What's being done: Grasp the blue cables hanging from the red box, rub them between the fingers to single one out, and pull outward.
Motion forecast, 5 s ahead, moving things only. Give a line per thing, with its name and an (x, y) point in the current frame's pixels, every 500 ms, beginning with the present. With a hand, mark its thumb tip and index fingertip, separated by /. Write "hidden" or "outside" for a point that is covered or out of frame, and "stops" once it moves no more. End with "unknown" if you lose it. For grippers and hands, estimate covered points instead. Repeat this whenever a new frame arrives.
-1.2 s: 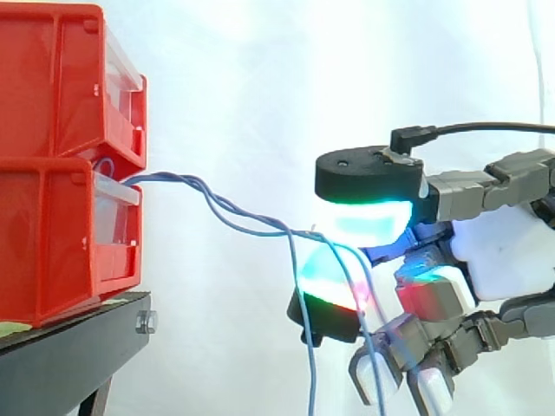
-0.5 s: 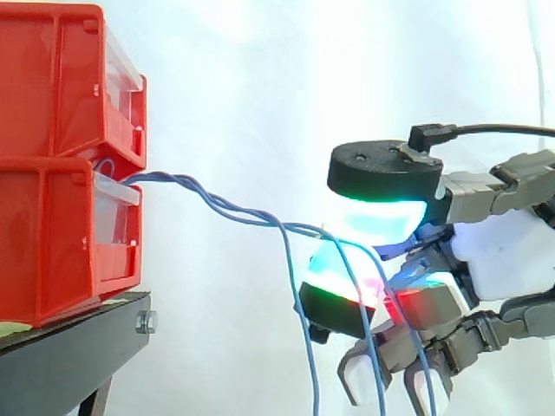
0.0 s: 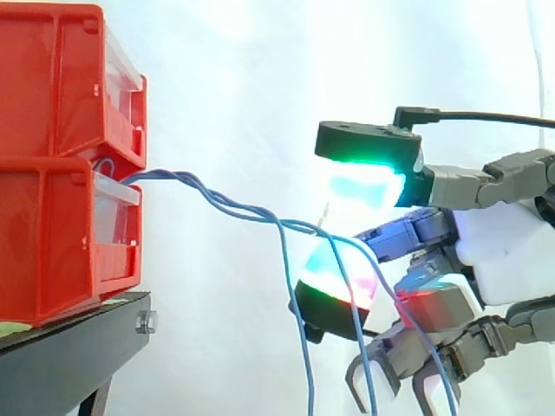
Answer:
blue cable bundle: (286, 228) (287, 227) (284, 229) (282, 236) (283, 237) (288, 237) (295, 240) (302, 236) (330, 222) (327, 228) (321, 238)
five-fingered robot hand: (347, 191)/(344, 253) (373, 226)/(346, 254) (362, 241)/(340, 259) (352, 237)/(333, 260) (353, 233)/(336, 259) (350, 225)/(342, 258) (351, 230)/(349, 261) (362, 234)/(356, 259) (406, 218)/(402, 240) (409, 231)/(403, 249) (406, 251)/(400, 265)

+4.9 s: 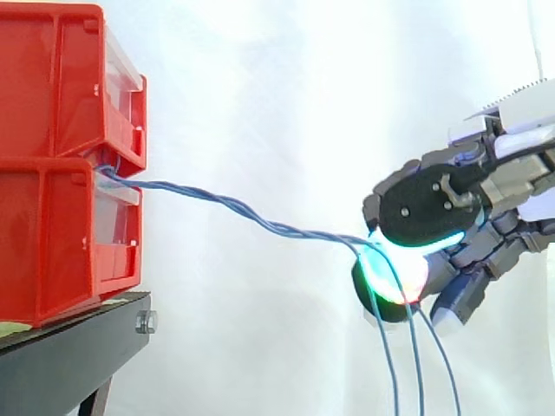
blue cable bundle: (318, 236) (328, 247) (325, 252) (320, 254) (316, 265) (302, 269) (286, 271) (276, 272) stops
five-fingered robot hand: (401, 249)/(394, 263) (420, 257)/(419, 271) (415, 246)/(412, 263) (412, 240)/(406, 261) (413, 255)/(406, 275) (410, 263)/(400, 287) (405, 269)/(392, 297) (402, 273)/(388, 303) (403, 272)/(389, 301) (403, 273)/(392, 301) (402, 276)/(393, 304)

